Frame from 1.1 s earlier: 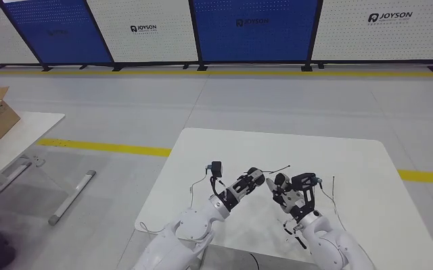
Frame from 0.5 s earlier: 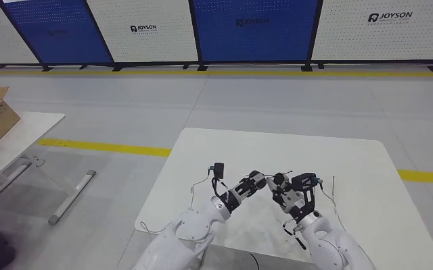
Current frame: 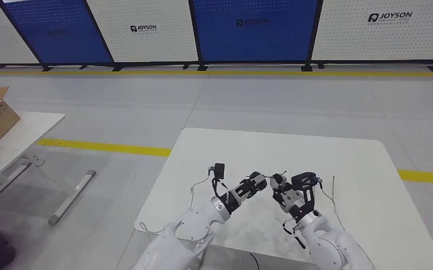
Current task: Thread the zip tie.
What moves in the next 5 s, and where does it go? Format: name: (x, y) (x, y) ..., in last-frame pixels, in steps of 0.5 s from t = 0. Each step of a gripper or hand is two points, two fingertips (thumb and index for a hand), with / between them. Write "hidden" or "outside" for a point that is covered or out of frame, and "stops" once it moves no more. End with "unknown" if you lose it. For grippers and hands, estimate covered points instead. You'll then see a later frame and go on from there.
black zip tie: (267, 177) (267, 177) (266, 176) (263, 175) (258, 170) (242, 162) (238, 160) (226, 158) (223, 161) (220, 165) (218, 166)
robot's left gripper: (264, 174)/(264, 174) (266, 174)/(266, 174) (266, 173)/(266, 173) (266, 174)/(266, 174) (260, 169)/(260, 169) (239, 157)/(239, 157) (237, 157)/(237, 157) (223, 155)/(223, 155) (224, 159)/(224, 158) (220, 159)/(220, 159) (218, 162)/(218, 162)
robot's right gripper: (269, 177)/(271, 177) (268, 178)/(269, 178) (268, 180)/(268, 180) (268, 181)/(268, 181) (268, 179)/(272, 178) (308, 170)/(326, 172) (313, 170)/(330, 173) (344, 163)/(354, 176) stops

